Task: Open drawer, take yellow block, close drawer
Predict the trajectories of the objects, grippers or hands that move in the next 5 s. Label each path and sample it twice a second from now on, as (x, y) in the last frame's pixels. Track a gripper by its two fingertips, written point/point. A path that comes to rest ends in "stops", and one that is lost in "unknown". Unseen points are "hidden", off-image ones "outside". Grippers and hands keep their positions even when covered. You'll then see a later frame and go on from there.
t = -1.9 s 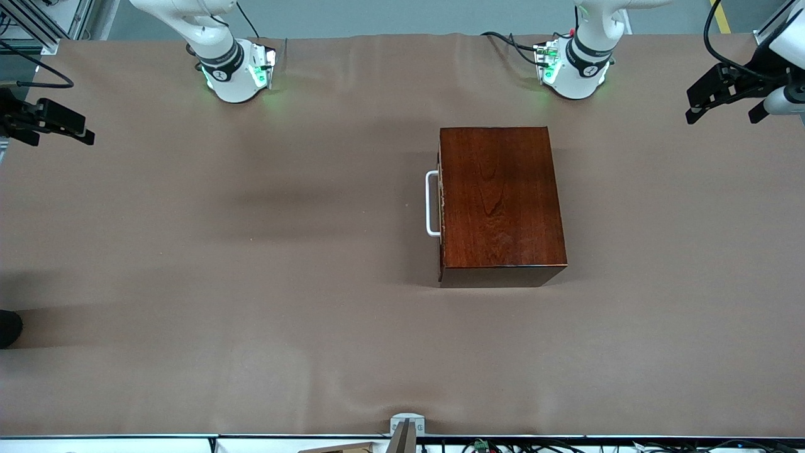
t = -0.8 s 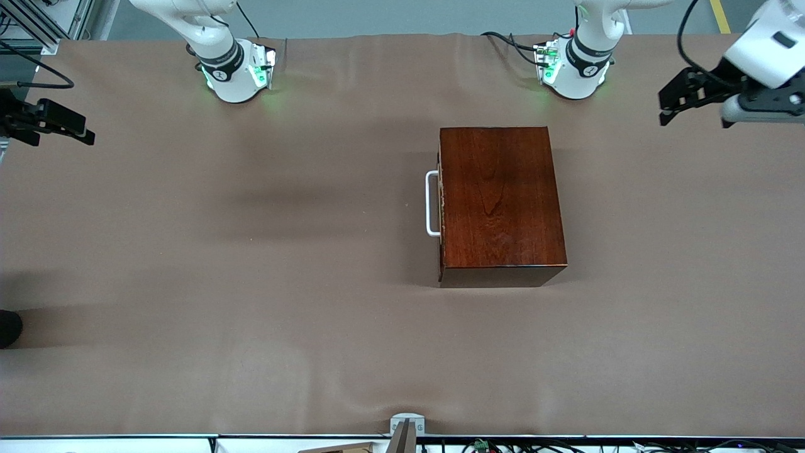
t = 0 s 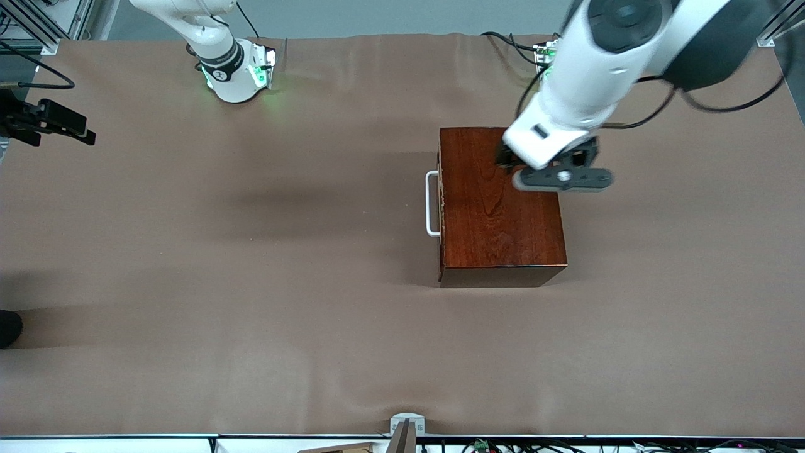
wooden drawer with white handle: (488, 205) (488, 205) (488, 205) (488, 205) (488, 205) (488, 205) (488, 205) (488, 205) (488, 205) (484, 205) (467, 205)
robot's left gripper: (511, 170)/(561, 171) (432, 185)/(477, 182) (372, 192)/(412, 185) (373, 200)/(409, 190) (381, 209)/(415, 196) (394, 216)/(427, 200) (397, 217)/(430, 204) (398, 218)/(431, 205) (399, 219)/(432, 207) (393, 222)/(425, 210) (370, 221)/(403, 210)

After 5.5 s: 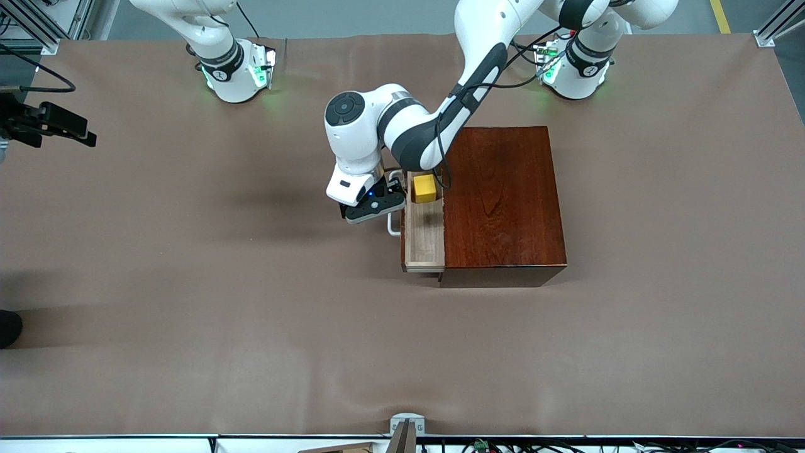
robot's left gripper: (358, 220)/(391, 209) (346, 219)/(380, 209) (345, 220)/(379, 209) (344, 220)/(378, 209) (345, 218)/(378, 207) (336, 202)/(370, 191) (342, 193)/(381, 182) (457, 197)/(505, 182) (649, 211)/(704, 196) (724, 193)/(785, 184) (719, 168)/(779, 166)
robot's right gripper: (42, 142)/(93, 142) (42, 142)/(93, 142) (44, 145)/(94, 145) (48, 151)/(98, 151) (53, 158)/(101, 159) (55, 155)/(102, 160) (76, 148)/(118, 161) (124, 142)/(157, 170) (161, 142)/(188, 178) (219, 146)/(238, 186) (291, 150)/(305, 189)

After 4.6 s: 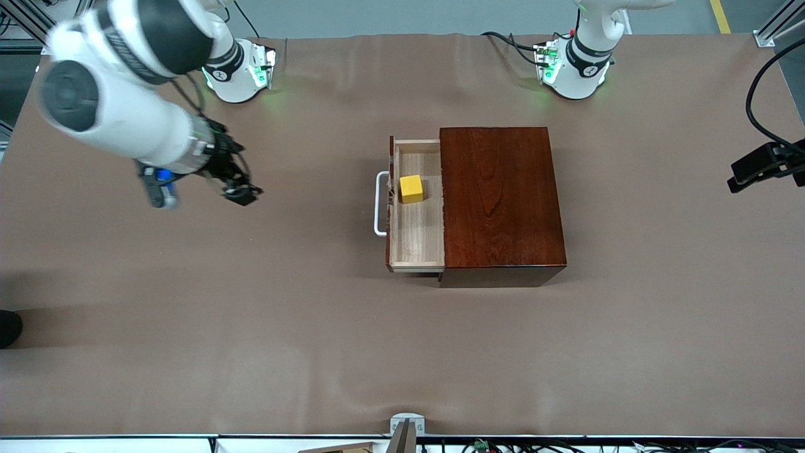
yellow block: (411, 189) (411, 189) (411, 189) (411, 189) (411, 189) (411, 189) (415, 189) (400, 187) (357, 185) (288, 191) (226, 204)
robot's left gripper: (733, 188)/(794, 182) (710, 157)/(768, 155) (696, 152)/(753, 152) (694, 154)/(751, 154) (686, 157)/(743, 159) (685, 158)/(742, 159) (685, 158)/(742, 160) (686, 157)/(743, 158) (688, 156)/(746, 158) (682, 157)/(740, 159) (671, 176)/(727, 179)
robot's right gripper: (239, 151)/(256, 191) (299, 151)/(312, 190) (337, 158)/(346, 197) (372, 160)/(378, 196) (401, 159)/(407, 193) (405, 167)/(410, 200) (411, 180)/(414, 199) (395, 179)/(398, 200) (347, 176)/(354, 199) (281, 183)/(294, 203) (215, 200)/(231, 217)

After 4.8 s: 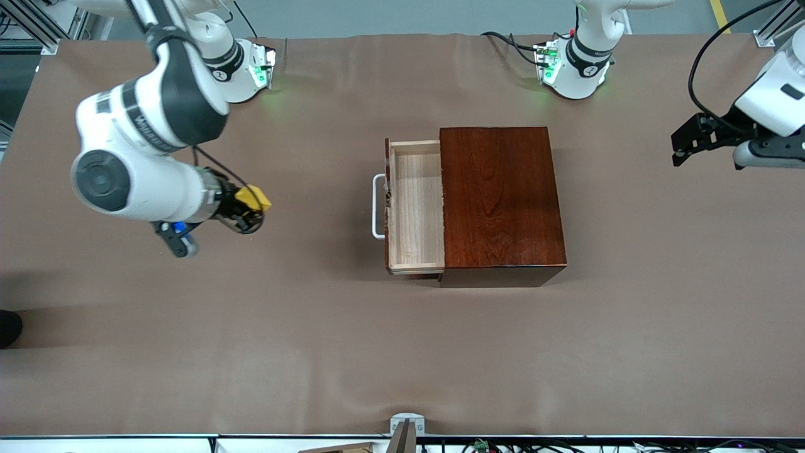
yellow block: (253, 200) (191, 210) (169, 218) (157, 226) (160, 232) (169, 232) stops
robot's left gripper: (677, 163)/(734, 166) (661, 182)/(716, 186) (579, 193)/(629, 191) (480, 217)/(523, 207) (418, 237)/(456, 223) (403, 245)/(438, 229) (379, 234)/(415, 218) (357, 226)/(391, 209) (343, 217)/(374, 198) (338, 218)/(365, 197) (332, 222)/(358, 201)
robot's right gripper: (242, 194)/(257, 213) (181, 206)/(200, 220) (157, 216)/(176, 225) (144, 226)/(163, 230) (147, 230)/(166, 233) (157, 231)/(175, 234) (147, 228)/(178, 233) (120, 217)/(155, 222) (105, 201)/(143, 206) (84, 167)/(128, 170) (59, 148)/(109, 148)

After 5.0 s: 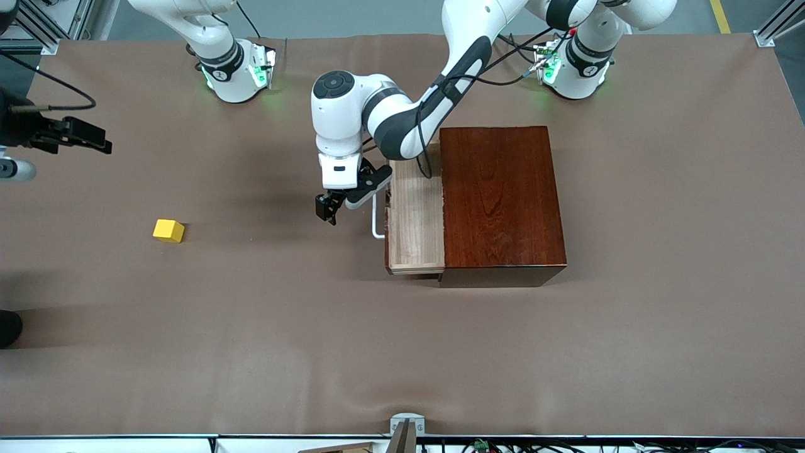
wooden drawer with white handle: (435, 208) (435, 208) (435, 208) (442, 208) (467, 207) (481, 206) (488, 205) stops
robot's left gripper: (332, 222)/(358, 201) (338, 223)/(363, 202) (344, 223)/(368, 201) (354, 228)/(373, 201) (386, 232)/(399, 202) (415, 235)/(425, 203) (414, 238)/(424, 205) (433, 256)/(448, 220) (495, 262)/(517, 224) (547, 252)/(577, 215) (639, 236)/(685, 208)
robot's right gripper: (59, 148)/(109, 148) (46, 142)/(99, 141) (21, 143)/(74, 132) (23, 141)/(77, 129) (27, 136)/(80, 123) stops

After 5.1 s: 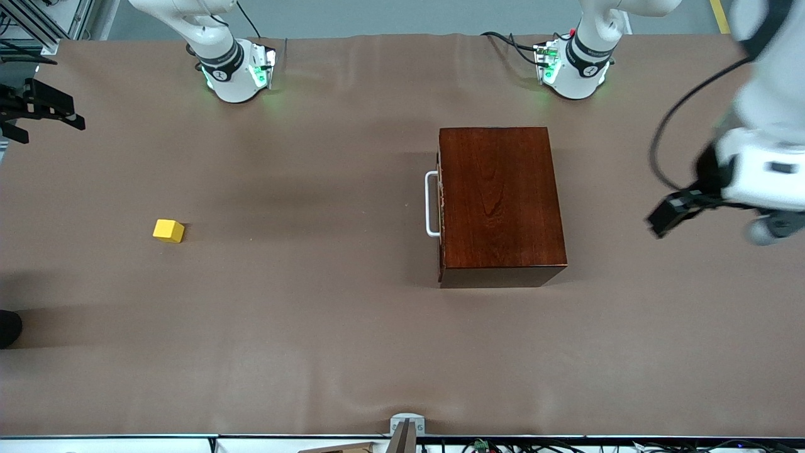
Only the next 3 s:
robot's left gripper: (658, 233)/(707, 207) (727, 223)/(790, 210) (734, 206)/(800, 202) (718, 171)/(779, 171) (686, 154)/(744, 158) (684, 144)/(741, 148) (680, 145)/(736, 149)

